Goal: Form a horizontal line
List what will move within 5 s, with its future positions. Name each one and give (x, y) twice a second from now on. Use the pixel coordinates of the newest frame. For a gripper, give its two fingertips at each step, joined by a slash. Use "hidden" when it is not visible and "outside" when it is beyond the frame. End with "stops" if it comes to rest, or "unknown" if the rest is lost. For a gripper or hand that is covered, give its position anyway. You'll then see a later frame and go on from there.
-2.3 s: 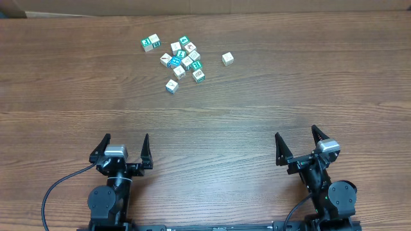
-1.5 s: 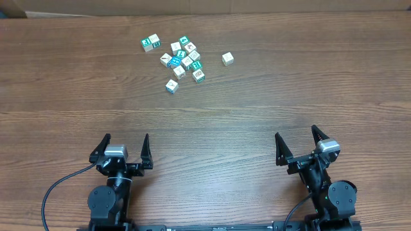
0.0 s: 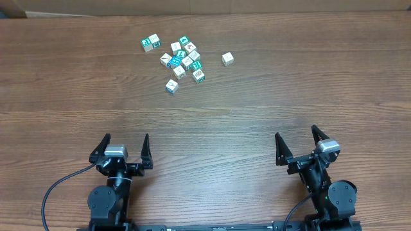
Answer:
robot's left gripper: (111, 136)/(145, 136) (111, 136)/(145, 136) (111, 136)/(145, 136) (111, 136)/(145, 136) (111, 136)/(145, 136) (110, 136)/(145, 136) (106, 129)/(143, 131) (46, 163)/(112, 176) outside outside/(64, 168) (19, 10)/(99, 37)

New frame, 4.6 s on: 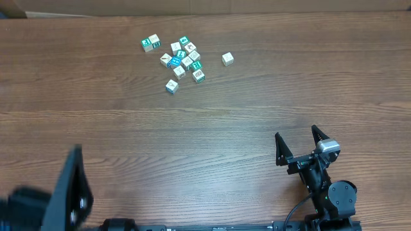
robot's left gripper: outside/(67, 136) (37, 7)/(108, 30) (94, 39)/(140, 46) (109, 57)/(145, 58) (125, 68)/(137, 67) (131, 74)/(135, 73) (141, 87)/(142, 87) (149, 93)/(171, 90) (148, 97)/(178, 95) (157, 78)/(180, 82) (160, 78)/(182, 83)

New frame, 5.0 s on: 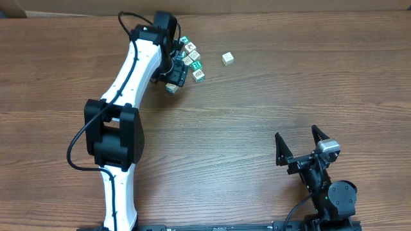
white and blue letter block: (171, 86) (171, 86) (171, 86) hidden hidden hidden (172, 89) (172, 89) (171, 90) (173, 96) (173, 97)
robot's left gripper: (160, 78)/(182, 83) (163, 82)/(181, 87) (165, 82)/(181, 86) (167, 85)/(180, 88) (169, 87)/(178, 89) (168, 85)/(179, 87) (170, 87)/(177, 88) (167, 88)/(177, 88) (167, 91)/(175, 92) (167, 98)/(175, 99) (165, 97)/(177, 98)

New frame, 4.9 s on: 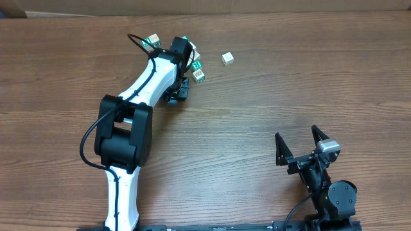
white and blue letter block: (173, 97) (173, 97) (172, 97) (170, 97) (170, 98) (170, 98) (170, 98) (169, 94) (171, 90) (182, 93) (187, 95)
robot's left gripper: (164, 97)/(177, 98) (165, 96)/(177, 97) (165, 96)/(177, 97) (167, 97)/(178, 98) (164, 97)/(174, 97) (164, 98)/(174, 98) (165, 98)/(174, 97) (167, 99)/(174, 99) (165, 90)/(171, 90) (179, 94)/(185, 93) (184, 96)/(190, 95)

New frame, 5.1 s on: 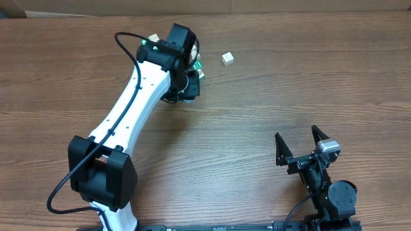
robot's left gripper: (186, 97)/(192, 97) (199, 106)/(205, 105) (194, 109)/(200, 108) (185, 102)/(190, 102) (182, 102)/(187, 101) (183, 102)/(188, 101) (183, 104)/(188, 103) (183, 103)/(189, 103) (183, 103)/(188, 103) (184, 101)/(190, 100) (183, 106)/(189, 105)

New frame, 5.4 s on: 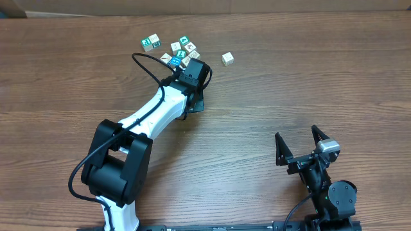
robot's left gripper: (184, 105)/(189, 104) (184, 106)/(189, 106) (183, 107)/(190, 106) (183, 108)/(191, 107) (181, 107)/(192, 107) (177, 92)/(199, 94) (188, 52)/(212, 56) (193, 73)/(213, 77) (196, 71)/(212, 74) (192, 72)/(209, 72) (191, 75)/(207, 75)

